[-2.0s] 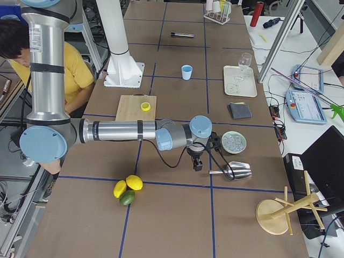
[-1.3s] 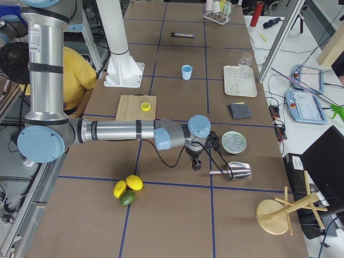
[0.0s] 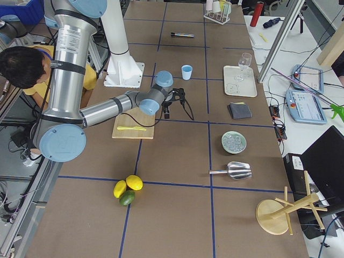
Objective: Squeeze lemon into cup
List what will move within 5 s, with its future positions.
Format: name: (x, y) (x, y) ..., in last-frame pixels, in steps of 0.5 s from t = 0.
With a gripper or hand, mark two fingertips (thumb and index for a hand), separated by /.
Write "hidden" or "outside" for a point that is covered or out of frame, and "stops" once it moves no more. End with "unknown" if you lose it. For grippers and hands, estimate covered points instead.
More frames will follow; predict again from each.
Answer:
lemon slice: hidden (146, 105) (146, 105) (146, 105) (146, 105) (146, 105) (146, 105) (146, 105) (146, 104) (146, 103) (150, 98)
robot's right gripper: (165, 104)/(166, 117) (152, 94)/(152, 106) (148, 97)/(146, 108) (147, 99)/(145, 110) (147, 100)/(146, 111) (148, 101)/(146, 111) (148, 102)/(147, 111) (148, 102)/(147, 109) (148, 103)/(147, 107) (147, 102)/(147, 106) (150, 99)/(149, 102)

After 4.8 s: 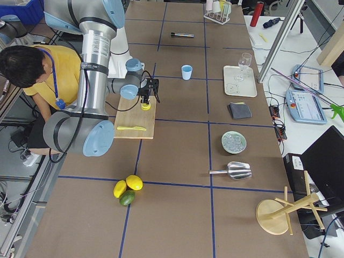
lemon slice: (146, 102) (156, 91) (167, 80) (174, 75) (179, 72) (184, 69) (186, 69) (186, 70) hidden hidden hidden
robot's left gripper: outside outside outside outside outside outside outside outside outside outside/(194, 0) (194, 14)/(191, 18)
robot's right gripper: (148, 101)/(147, 104) (154, 94)/(153, 97) (168, 80)/(167, 83) (181, 69)/(180, 71) (187, 65)/(186, 67) (188, 66)/(187, 68) (188, 66)/(187, 70) (190, 65)/(187, 70) (190, 63)/(187, 71) (191, 62)/(187, 72) (191, 75)/(188, 86)

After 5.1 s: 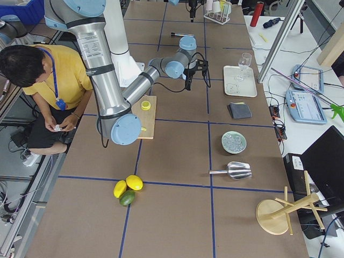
hand on the left: (56, 127)/(55, 131) (56, 127)/(55, 131) (56, 127)/(55, 132) (57, 127)/(56, 131) (58, 127)/(57, 131) (59, 127)/(57, 131) (59, 128)/(57, 132) (61, 129)/(59, 134) (62, 130)/(60, 135) (64, 132)/(62, 136) (67, 134)/(64, 138)
hand on the right: (60, 126)/(61, 130) (59, 126)/(61, 130) (59, 126)/(61, 130) (61, 126)/(62, 130) (62, 127)/(63, 131) (63, 127)/(63, 131) (63, 127)/(63, 131) (64, 128)/(64, 132) (65, 129)/(64, 133) (66, 130)/(65, 135) (68, 132)/(67, 136)
robot's left gripper: (193, 17)/(191, 21) (192, 25)/(191, 30) (191, 28)/(191, 33) (190, 31)/(189, 36) (189, 33)/(189, 36) (189, 33)/(189, 36) (189, 34)/(189, 37) (189, 35)/(189, 37) (189, 34)/(189, 36) (192, 32)/(191, 33) (193, 35)/(191, 36)
robot's right gripper: (191, 78)/(189, 90) (190, 88)/(189, 100) stops

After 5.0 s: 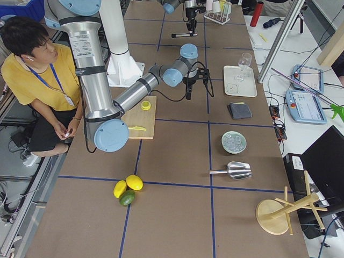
steel muddler with black tip: (184, 35) (191, 35) (192, 38) (193, 40) (192, 42) (191, 44) (190, 48) (191, 51) (191, 54) (191, 57) (190, 60)
robot's left gripper: (193, 35)/(191, 36) (198, 34)/(196, 35) (203, 31)/(201, 32) (200, 34)/(198, 35) (197, 33)/(195, 34) (195, 35)/(194, 36) (195, 38)/(193, 39) (195, 43)/(194, 45) (195, 46)/(194, 48) (196, 48)/(195, 50) (195, 52)/(193, 54)
robot's right gripper: (190, 87)/(189, 99) (191, 90)/(189, 102) (190, 95)/(188, 107) (190, 97)/(187, 110) (189, 100)/(186, 113) stops

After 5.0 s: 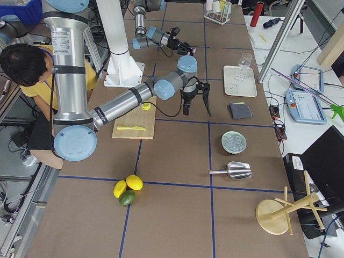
steel muddler with black tip: (190, 61) (189, 56) (189, 52) (188, 48) (189, 46) (189, 46) (188, 42) (184, 36) (181, 31) stops
robot's left gripper: (195, 52)/(194, 54) (193, 54)/(192, 56) (193, 54)/(192, 56) (193, 40)/(191, 42) (193, 32)/(191, 34) (194, 36)/(192, 38) (199, 35)/(197, 37) (200, 26)/(199, 28) (189, 26)/(188, 28) (186, 29)/(186, 31) (188, 31)/(188, 33)

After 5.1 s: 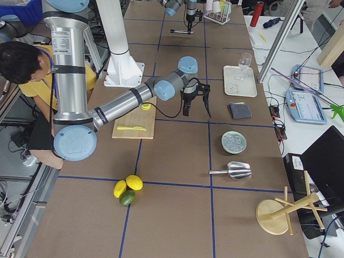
robot's left gripper: (188, 31)/(188, 33) (188, 32)/(188, 34) (188, 32)/(188, 34) (189, 32)/(189, 36) (194, 21)/(193, 27) (194, 3)/(192, 8) outside outside stops
robot's right gripper: (189, 102)/(187, 115) (189, 102)/(187, 115) (189, 102)/(187, 115) (189, 101)/(187, 115) (188, 101)/(186, 115) (188, 116)/(186, 131) (181, 138)/(182, 155) (180, 142)/(180, 159) stops

